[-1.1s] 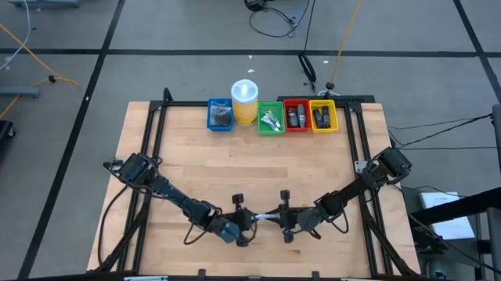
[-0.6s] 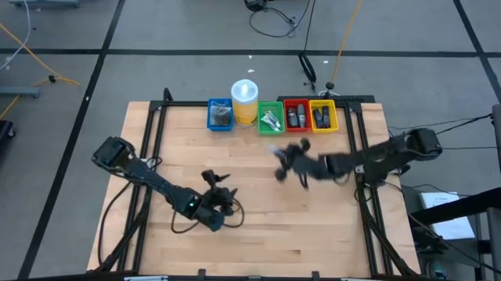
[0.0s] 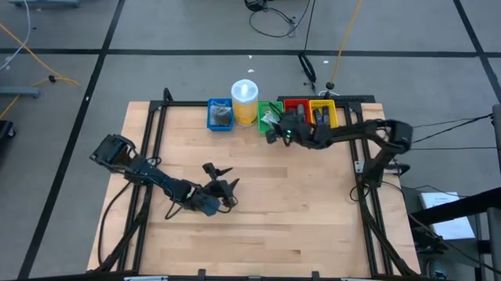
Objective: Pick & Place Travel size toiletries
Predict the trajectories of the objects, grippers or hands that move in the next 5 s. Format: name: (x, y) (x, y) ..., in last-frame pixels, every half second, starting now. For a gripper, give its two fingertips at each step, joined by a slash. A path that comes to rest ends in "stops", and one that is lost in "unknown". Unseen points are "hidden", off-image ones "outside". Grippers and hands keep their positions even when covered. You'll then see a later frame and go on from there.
robot's left gripper: (233, 168)/(239, 178) (240, 172)/(244, 183) (240, 175)/(244, 186) (237, 178)/(241, 190) (215, 173)/(215, 177) (198, 167)/(198, 167) stops
robot's right gripper: (273, 123)/(275, 122) (271, 122)/(273, 122) (270, 119)/(273, 118) (262, 116)/(268, 112) (280, 171)/(281, 166) (289, 190)/(289, 187) (292, 192)/(292, 190) (312, 184)/(312, 184) (322, 196)/(322, 195) (320, 192)/(320, 192) (317, 182)/(317, 181)

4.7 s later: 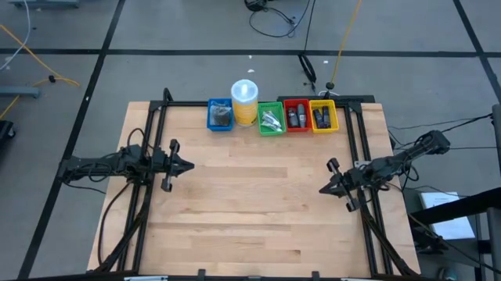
robot's left gripper: (195, 165)/(195, 167) (195, 166)/(195, 166) (195, 165)/(195, 166) (195, 165)/(195, 166) (195, 166)/(195, 166) (196, 166)/(196, 167) (196, 154)/(196, 154) stops
robot's right gripper: (320, 193)/(320, 193) (319, 176)/(318, 175) (315, 168)/(315, 168) stops

